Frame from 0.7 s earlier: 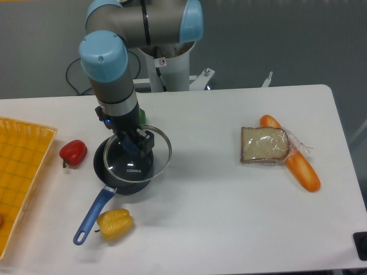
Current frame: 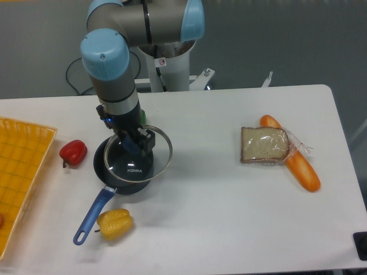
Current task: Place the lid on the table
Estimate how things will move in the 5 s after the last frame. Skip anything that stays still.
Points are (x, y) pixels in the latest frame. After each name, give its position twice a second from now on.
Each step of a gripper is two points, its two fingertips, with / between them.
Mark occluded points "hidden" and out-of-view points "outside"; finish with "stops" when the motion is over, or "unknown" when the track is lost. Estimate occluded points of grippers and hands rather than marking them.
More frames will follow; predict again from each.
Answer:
glass lid with blue knob: (138, 154) (139, 155) (142, 156) (153, 157) (169, 158) (182, 160) (190, 163) (194, 170) (197, 179) (200, 188) (199, 191)
gripper: (143, 153)/(126, 142) (143, 153)/(126, 142) (145, 155)/(128, 144) (156, 156)/(138, 145) (175, 157)/(155, 147) (191, 159)/(171, 151) (199, 162)/(179, 155) (202, 168)/(183, 161) (206, 179)/(187, 172) (209, 188)/(190, 181) (209, 191)/(190, 183)

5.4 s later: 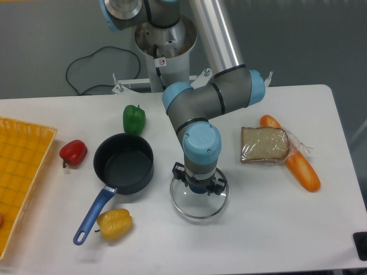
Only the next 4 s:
gripper: (209, 192)/(190, 184) (208, 192)/(189, 185) (208, 193)/(189, 186) (208, 194)/(189, 186) (208, 194)/(188, 186) (208, 194)/(188, 186) (208, 195)/(187, 187) (213, 196)/(184, 185) (207, 201)/(180, 185)

